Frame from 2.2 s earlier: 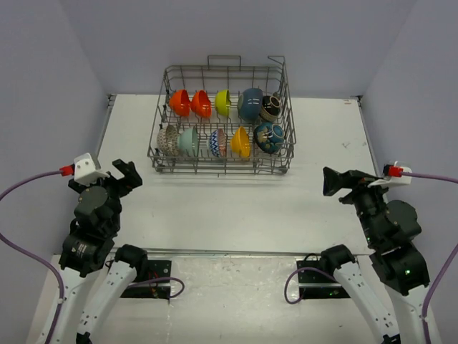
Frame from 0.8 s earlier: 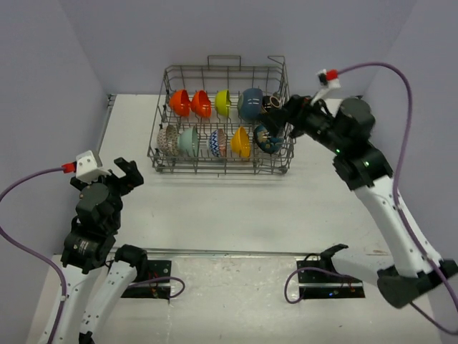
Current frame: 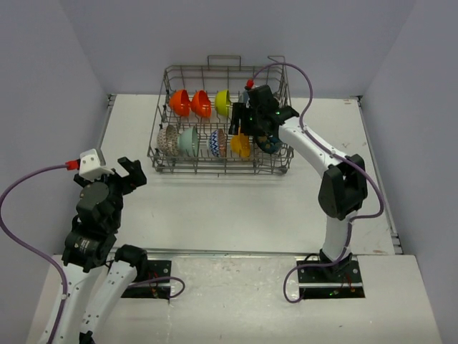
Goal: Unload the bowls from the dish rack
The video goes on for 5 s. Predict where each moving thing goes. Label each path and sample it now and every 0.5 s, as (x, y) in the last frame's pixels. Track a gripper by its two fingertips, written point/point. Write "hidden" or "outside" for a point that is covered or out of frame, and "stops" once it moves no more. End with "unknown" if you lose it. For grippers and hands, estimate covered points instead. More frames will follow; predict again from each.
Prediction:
yellow bowl: (241, 143) (241, 143) (241, 143) (241, 143) (239, 138) (238, 127) (213, 149) (192, 182) (187, 201) (185, 205) (185, 205)
robot's left gripper: (110, 170)/(138, 161) (110, 170)/(138, 161) (111, 170)/(139, 161) (110, 170)/(138, 161) (110, 170)/(138, 161) (110, 170)/(138, 161) (103, 173)/(130, 161) (69, 199)/(90, 174) (67, 202)/(87, 176) (68, 202)/(88, 176) (75, 191)/(98, 169)
robot's right gripper: (230, 132)/(247, 133) (232, 137)/(241, 138) (234, 140)/(240, 141) (235, 141)/(235, 141) (235, 137)/(236, 138) (235, 125)/(236, 125) (199, 154)/(200, 153) (191, 206)/(192, 205) (182, 215)/(182, 215) (180, 226)/(184, 213) (192, 179)/(208, 164)

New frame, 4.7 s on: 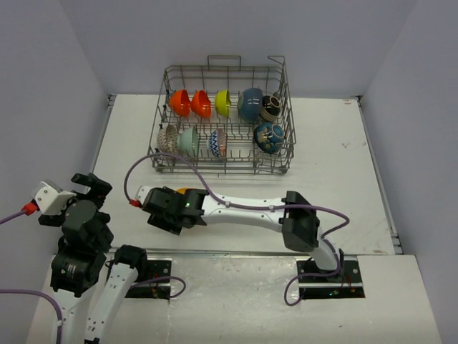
blue zigzag bowl with red interior: (218, 143) (218, 143) (218, 143) (218, 143) (216, 143) (213, 140) (210, 133) (207, 129) (195, 160) hidden hidden
robot's left gripper: (69, 199)/(90, 174) (92, 179)/(118, 162) (115, 172)/(142, 162) (115, 171)/(142, 161) (113, 171)/(140, 160) (112, 171)/(140, 160) (112, 171)/(140, 160) (109, 171)/(136, 160) (82, 187)/(107, 167) (77, 192)/(101, 170) (76, 193)/(100, 170)
robot's right gripper: (175, 222)/(183, 204) (221, 140)/(238, 135) (215, 139)/(228, 142) (210, 136)/(217, 139) (210, 137)/(212, 138) (212, 136)/(212, 136) (212, 130)/(212, 130) (208, 128)/(208, 128) (185, 172)/(185, 172) (181, 195)/(181, 195) (180, 210)/(180, 210)

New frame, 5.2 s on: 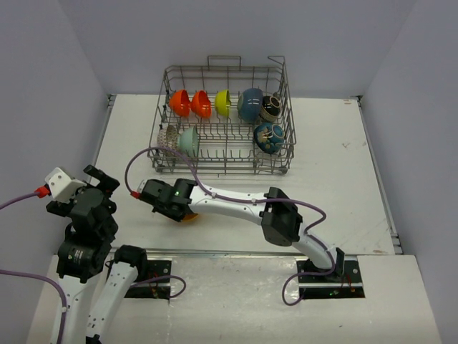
robot's left gripper: (76, 193)/(100, 170) (76, 193)/(100, 170) (76, 193)/(100, 170) (76, 193)/(99, 171) (75, 193)/(99, 171) (75, 193)/(99, 171) (91, 180)/(118, 163) (104, 175)/(131, 162) stops
robot's right gripper: (180, 211)/(181, 211) (179, 218)/(183, 208) (177, 219)/(178, 217) (178, 218)/(178, 218) (178, 219)/(180, 216) (174, 217)/(180, 205) (194, 146)/(208, 139) (191, 135)/(203, 137) (186, 139)/(192, 142) (185, 139)/(186, 139) (186, 136)/(187, 137)

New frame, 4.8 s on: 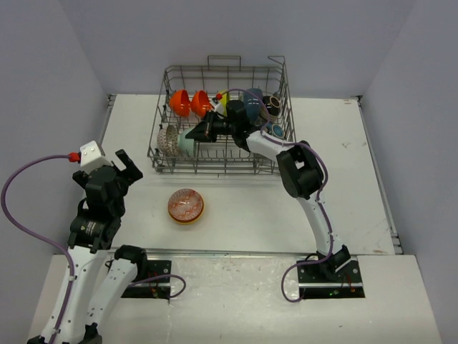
pale green bowl: (187, 142) (185, 139) (182, 129) (183, 132) hidden hidden hidden (185, 203) stops
robot's left gripper: (103, 174)/(131, 161) (103, 174)/(130, 161) (103, 175)/(130, 161) (93, 179)/(120, 162) (80, 189)/(104, 168) (78, 191)/(102, 169) (78, 191)/(102, 169) (78, 191)/(102, 169) (78, 191)/(102, 169) (89, 182)/(115, 164) (114, 155)/(142, 145)
robot's right gripper: (186, 137)/(187, 138) (186, 134)/(187, 135) (184, 123)/(184, 124) (173, 145)/(173, 145) (184, 194)/(185, 193) (186, 206)/(187, 205) (183, 211)/(184, 210) (180, 218)/(182, 213) (181, 225)/(184, 216) (180, 214)/(186, 203) (213, 167)/(225, 161)

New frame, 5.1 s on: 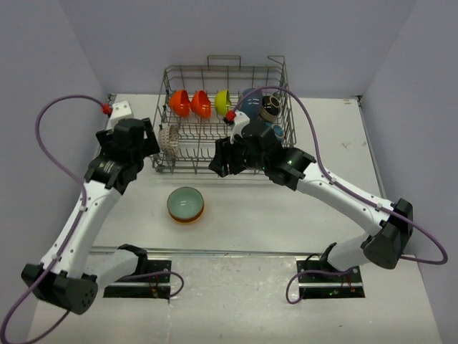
brown and white patterned bowl: (168, 140) hidden hidden hidden (168, 140) (168, 138) (170, 131) (181, 123) (188, 166) (191, 197) (189, 196)
robot's left gripper: (119, 150)/(148, 142) (154, 136)/(174, 142) (158, 136)/(169, 141) (160, 138)/(163, 140) (161, 136)/(161, 136) (162, 129)/(162, 129) (164, 120)/(164, 120) (167, 111)/(167, 111) (175, 169)/(175, 169) (180, 193)/(180, 193) (173, 198)/(174, 198)
robot's right gripper: (211, 166)/(222, 160) (237, 169)/(250, 164) (247, 178)/(259, 172) (245, 180)/(258, 173) (244, 182)/(256, 174) (244, 181)/(256, 174) (245, 181)/(256, 173) (247, 179)/(259, 171) (253, 177)/(268, 168) (257, 178)/(276, 166) (255, 179)/(275, 167)

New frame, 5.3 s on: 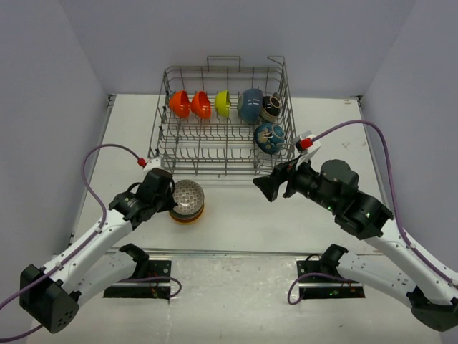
robot's left gripper: (172, 200)/(173, 200) (169, 203)/(179, 200) (171, 202)/(175, 201) (171, 206)/(173, 205) (160, 202)/(180, 195) (130, 171)/(159, 165) (127, 175)/(156, 171) (132, 173)/(161, 170) stops
robot's right gripper: (255, 179)/(274, 167) (253, 179)/(273, 167) (251, 180)/(270, 167) (249, 181)/(269, 168) (244, 181)/(263, 170) (224, 128)/(246, 124) (218, 98)/(236, 98) (212, 104)/(226, 105) (211, 101)/(222, 103) (217, 101)/(220, 102) (217, 101)/(218, 101)

